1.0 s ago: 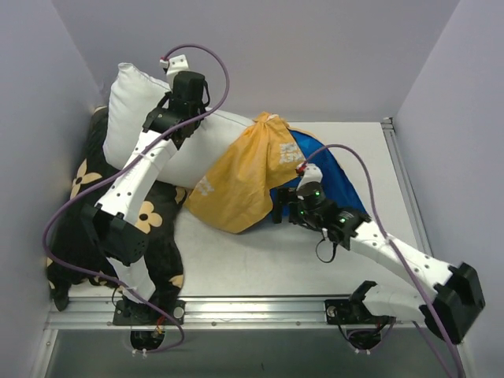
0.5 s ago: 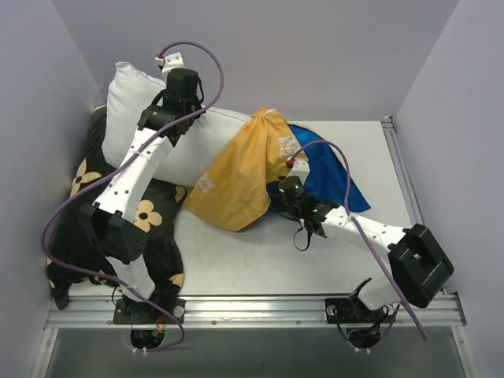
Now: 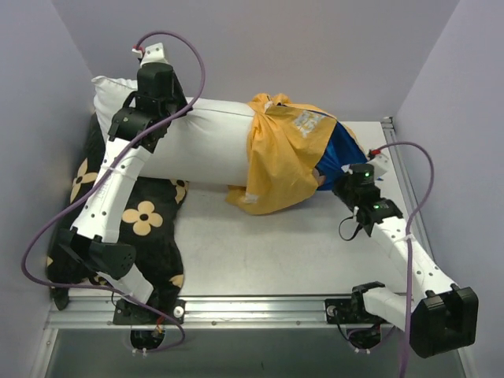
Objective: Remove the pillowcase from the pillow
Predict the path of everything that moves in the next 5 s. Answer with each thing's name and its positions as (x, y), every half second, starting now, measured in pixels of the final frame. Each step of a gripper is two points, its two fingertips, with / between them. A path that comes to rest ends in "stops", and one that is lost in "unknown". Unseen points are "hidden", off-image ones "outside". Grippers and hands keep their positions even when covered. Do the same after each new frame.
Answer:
white pillow: (201, 142) (196, 141) (188, 142) (196, 157) (204, 159) (201, 154) (196, 149) (195, 144) (233, 150) (257, 192) (258, 206)
yellow and blue pillowcase: (293, 153) (302, 154) (296, 159) (285, 184) (291, 185) (306, 190) (322, 197) (335, 201) (339, 199) (350, 208) (354, 207)
robot's left gripper: (181, 101)/(181, 101) (178, 101)/(178, 101) (167, 101)/(167, 101) (188, 129)/(188, 129) (190, 127)/(190, 127) (202, 128)/(202, 128) (174, 117)/(174, 117) (153, 107)/(153, 107) (233, 102)/(233, 102) (238, 137)/(238, 137) (197, 173)/(214, 174)
robot's right gripper: (337, 182)/(338, 183) (369, 173)/(370, 174) (377, 179)/(379, 180) (307, 171)/(334, 175) (307, 168)/(309, 169) (372, 169)/(374, 171) (385, 180)/(386, 181) (391, 182)/(392, 183) (374, 162)/(375, 163) (376, 157)/(378, 158) (380, 146)/(387, 150)

